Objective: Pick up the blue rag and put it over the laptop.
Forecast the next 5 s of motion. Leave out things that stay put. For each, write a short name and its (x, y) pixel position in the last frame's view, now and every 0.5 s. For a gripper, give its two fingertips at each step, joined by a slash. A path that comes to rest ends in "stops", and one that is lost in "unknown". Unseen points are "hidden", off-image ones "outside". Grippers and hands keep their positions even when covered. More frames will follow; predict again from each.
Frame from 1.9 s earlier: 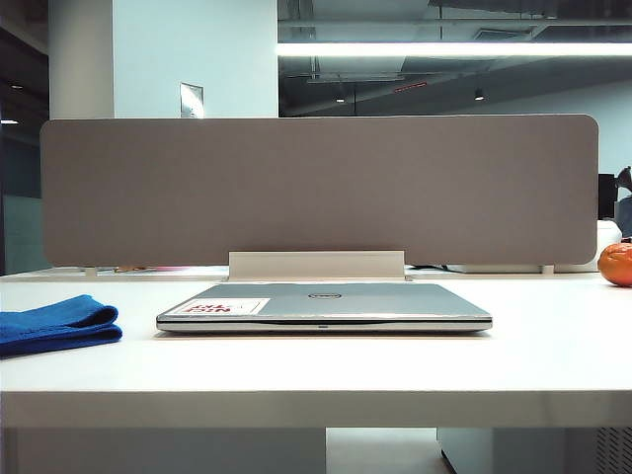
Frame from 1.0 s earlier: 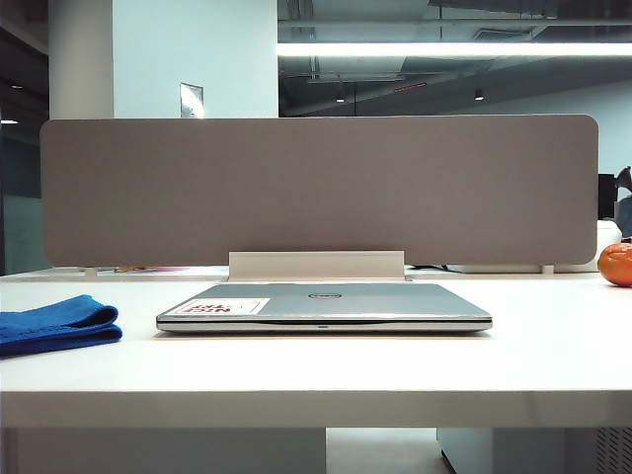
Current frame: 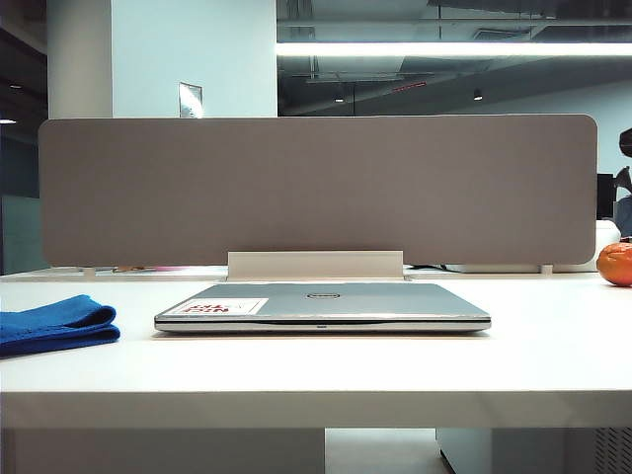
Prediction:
blue rag: (51, 327) (51, 327) (51, 327) (51, 327) (51, 327) (51, 327) (51, 327) (52, 326) (52, 325) (63, 318) (145, 244)
robot's left gripper: outside outside outside outside outside outside outside outside outside outside (128, 174)/(130, 172)

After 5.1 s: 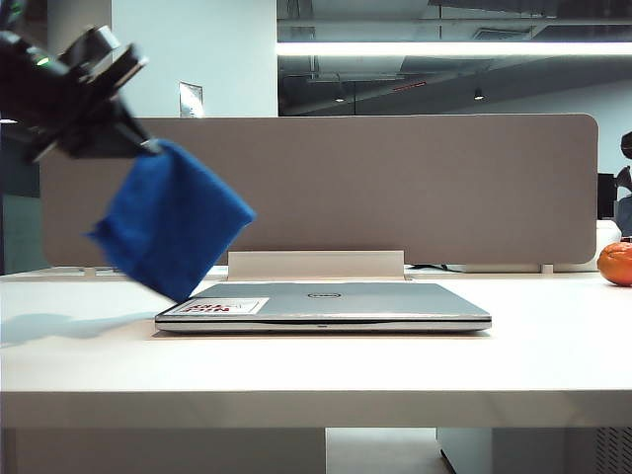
blue rag: (172, 219) (260, 190) (306, 201) (307, 250) (302, 265) (298, 281) (296, 286) stops
robot's left gripper: (157, 158)/(160, 156) (234, 88)/(236, 86) (324, 155)/(326, 153) (275, 206)/(278, 205) (258, 238)/(261, 237) (232, 239)/(283, 234) (202, 187)/(256, 182) (157, 129)/(161, 129) (84, 89)/(88, 89) (2, 73)/(5, 72) outside
robot's right gripper: (626, 146)/(626, 146) (626, 147)/(626, 147) (626, 147)/(626, 147) (626, 147)/(626, 147) (626, 147)/(626, 147) (626, 147)/(626, 147) outside outside stops

